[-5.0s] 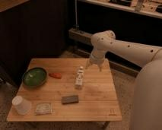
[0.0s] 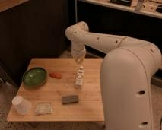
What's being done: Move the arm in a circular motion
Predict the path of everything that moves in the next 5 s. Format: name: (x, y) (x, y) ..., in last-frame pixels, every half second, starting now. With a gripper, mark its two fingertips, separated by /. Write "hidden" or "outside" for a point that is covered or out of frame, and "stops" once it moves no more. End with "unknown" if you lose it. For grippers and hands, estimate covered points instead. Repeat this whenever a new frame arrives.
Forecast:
robot gripper: (79, 65)/(81, 61) (78, 70)/(81, 67) (77, 75)/(82, 72) (77, 80)/(83, 77) (88, 85)/(94, 81) (72, 92)/(90, 89) (56, 88)/(69, 83) (44, 83)/(53, 77) (54, 75)/(61, 70) (65, 66)/(70, 63) (75, 58)/(78, 56)

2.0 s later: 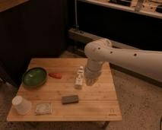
robot gripper: (88, 85)/(94, 81) (72, 92)/(90, 89) (56, 88)/(69, 83) (44, 83)/(53, 77) (54, 75)/(61, 70) (65, 66)/(70, 63) (75, 58)/(78, 56) (76, 59)/(79, 58) (77, 61)/(80, 59) (78, 63)/(81, 61) (79, 64)/(82, 62)

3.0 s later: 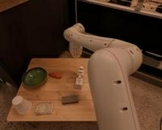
robot gripper: (75, 58)/(78, 56) (76, 59)/(79, 58) (77, 61)/(80, 59) (78, 63)/(81, 61) (79, 64)/(82, 62) (80, 66)/(83, 64) (81, 67)/(84, 65) (82, 69)/(85, 67) (83, 70)/(87, 68) (84, 72)/(88, 70) (85, 74)/(89, 72)

